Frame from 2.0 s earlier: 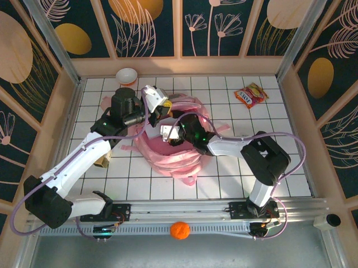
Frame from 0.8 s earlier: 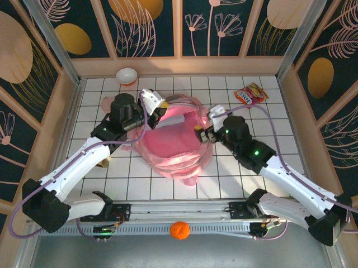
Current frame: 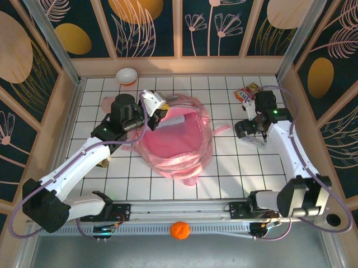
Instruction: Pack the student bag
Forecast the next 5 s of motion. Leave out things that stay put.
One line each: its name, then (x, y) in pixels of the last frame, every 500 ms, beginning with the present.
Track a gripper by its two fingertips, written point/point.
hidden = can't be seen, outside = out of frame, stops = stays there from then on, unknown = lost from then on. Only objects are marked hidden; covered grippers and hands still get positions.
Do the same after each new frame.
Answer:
small clear plastic case: (251, 141) (252, 140) (254, 141) (256, 140) (257, 139) (257, 139) (257, 139) (257, 139) (245, 129) (226, 119) (202, 134)
robot's right gripper: (240, 131)/(260, 125) (250, 146)/(262, 141) (247, 145)/(260, 139) (252, 134)/(266, 131) (257, 134)/(272, 136) (261, 132)/(269, 138) (255, 134)/(263, 140) (251, 138)/(260, 144) (253, 138)/(259, 142) (220, 118)/(226, 119) (192, 146)/(196, 139)

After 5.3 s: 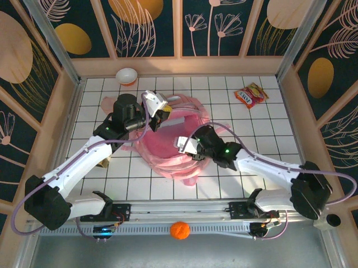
small clear plastic case: (187, 142) (175, 138) (172, 137) (172, 138) (172, 138) hidden hidden hidden hidden hidden hidden
robot's left gripper: (170, 108)/(171, 109) (170, 108)/(171, 109) (170, 108)/(171, 109) (170, 108)/(171, 109) (171, 109)/(171, 109) (175, 126)/(175, 127) (179, 155)/(179, 156) (176, 144)/(179, 156) (138, 115)/(148, 123) (126, 120)/(134, 130) (129, 127)/(132, 137)
robot's right gripper: (188, 148)/(190, 140) (179, 139)/(178, 132) (176, 140)/(175, 131) (175, 143)/(174, 124) (183, 143)/(194, 122) (199, 117)/(217, 111) (201, 116)/(218, 117) (201, 116)/(217, 117) (201, 109)/(220, 104) (197, 114)/(216, 105) (190, 120)/(209, 110)

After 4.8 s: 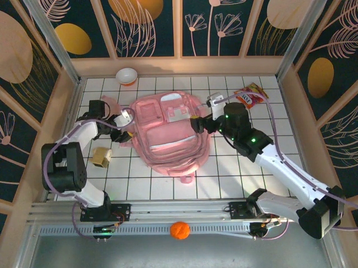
pink backpack: (169, 134) (169, 134) (169, 134) (169, 134) (169, 133) (167, 130) (166, 127) (169, 127) (173, 128) stops
robot's left gripper: (126, 124)/(131, 135) (135, 134)/(137, 142) (135, 138)/(135, 139) (134, 138)/(134, 139) (136, 138)/(136, 138) (140, 141)/(140, 141) (143, 145)/(143, 146) (157, 152)/(157, 154) (168, 141)/(170, 153) (155, 139)/(156, 152) (156, 145)/(156, 149)
robot's right gripper: (193, 117)/(212, 107) (190, 120)/(208, 111) (190, 123)/(208, 113) (174, 142)/(184, 127) (167, 154)/(173, 139) (166, 146)/(174, 136) (169, 139)/(177, 134) (171, 132)/(180, 128) (182, 115)/(192, 114) (185, 130)/(194, 132) (179, 144)/(185, 148)

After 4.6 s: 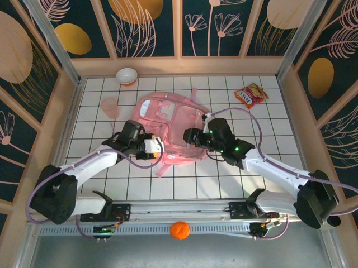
robot's left gripper: (155, 141)/(156, 152) (156, 145)/(156, 148) (157, 145)/(157, 148) (157, 145)/(157, 148) (157, 145)/(157, 148) (157, 146)/(157, 147) (159, 142)/(159, 148) (148, 128)/(157, 131) (139, 140)/(147, 138) (149, 122)/(155, 119) (147, 122)/(154, 115)
robot's right gripper: (184, 134)/(191, 135) (179, 147)/(185, 151) (175, 153)/(182, 157) (173, 151)/(178, 154) (170, 147)/(173, 149) (176, 145)/(176, 145) (197, 144)/(197, 144) (198, 147)/(198, 147) (193, 151)/(193, 151) (183, 156)/(183, 156) (177, 151)/(177, 151)

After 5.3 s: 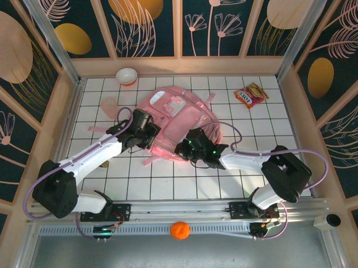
pink backpack: (176, 124) (175, 124) (175, 124) (168, 123) stops
robot's left gripper: (153, 140)/(158, 131) (160, 154)/(165, 146) (164, 150)/(165, 150) (153, 144)/(153, 144) stops
robot's right gripper: (176, 150)/(176, 150) (175, 151)/(175, 151) (177, 151)/(177, 151) (189, 144)/(189, 144) (174, 149)/(179, 151) (162, 150)/(170, 153) (166, 149)/(175, 152) (163, 153)/(171, 156) (162, 159)/(172, 159) (166, 154)/(177, 154) (168, 154)/(176, 154)

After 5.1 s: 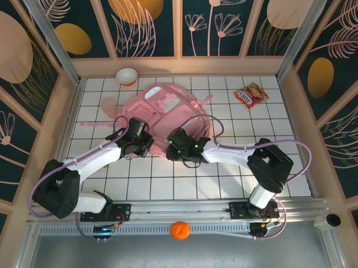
robot's right gripper: (170, 154)/(175, 154) (170, 152)/(173, 152) (164, 149)/(167, 149) (167, 150)/(177, 152) (163, 153)/(173, 154) (164, 156)/(174, 157) (163, 153)/(175, 154) (163, 154)/(173, 154) (166, 149)/(172, 149) (166, 152)/(170, 152) (165, 152)/(170, 152)

